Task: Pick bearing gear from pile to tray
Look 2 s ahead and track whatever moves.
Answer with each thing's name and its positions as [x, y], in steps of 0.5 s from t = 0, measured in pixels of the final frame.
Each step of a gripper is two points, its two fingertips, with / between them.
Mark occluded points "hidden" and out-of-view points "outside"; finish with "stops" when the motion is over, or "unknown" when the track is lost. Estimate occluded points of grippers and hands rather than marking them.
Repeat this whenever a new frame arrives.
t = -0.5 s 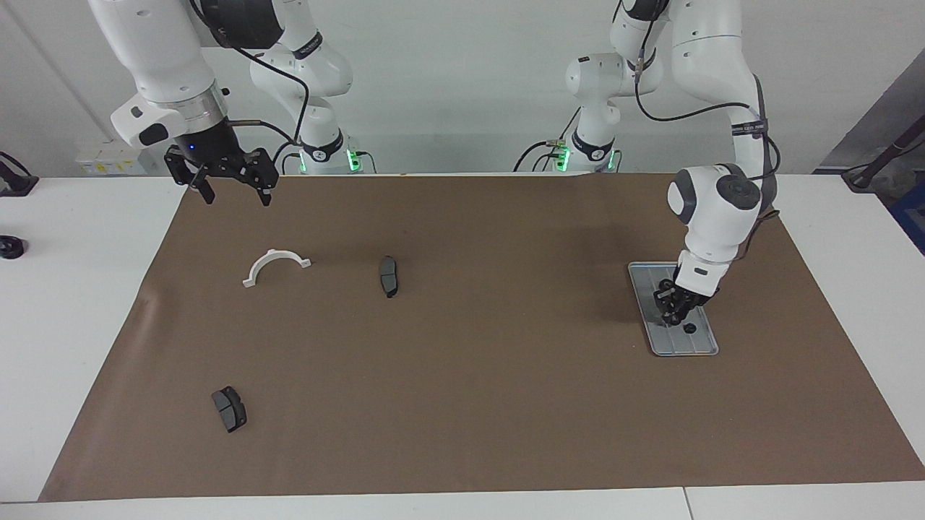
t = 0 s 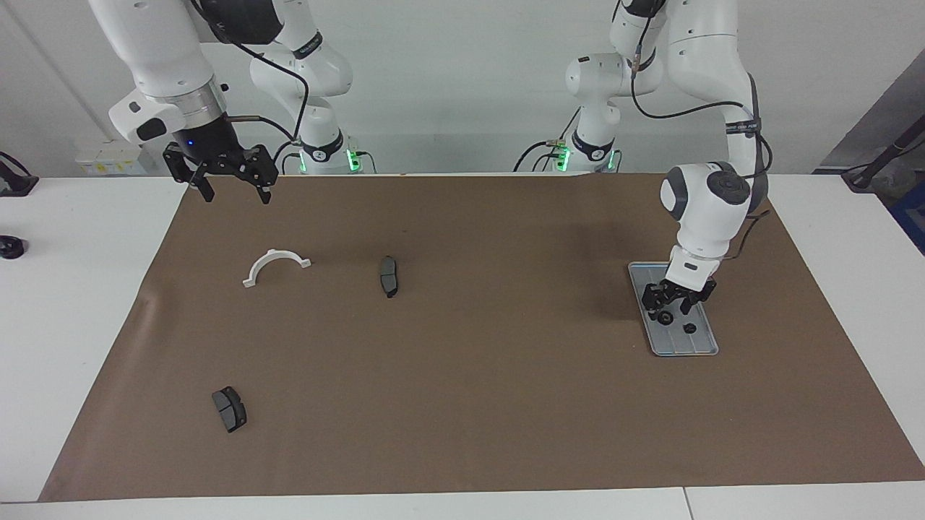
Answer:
robot's left gripper: [655, 317]/[684, 312] [670, 283]/[712, 279] [699, 230]/[748, 227] [702, 208]/[753, 205] [696, 196]/[745, 193]

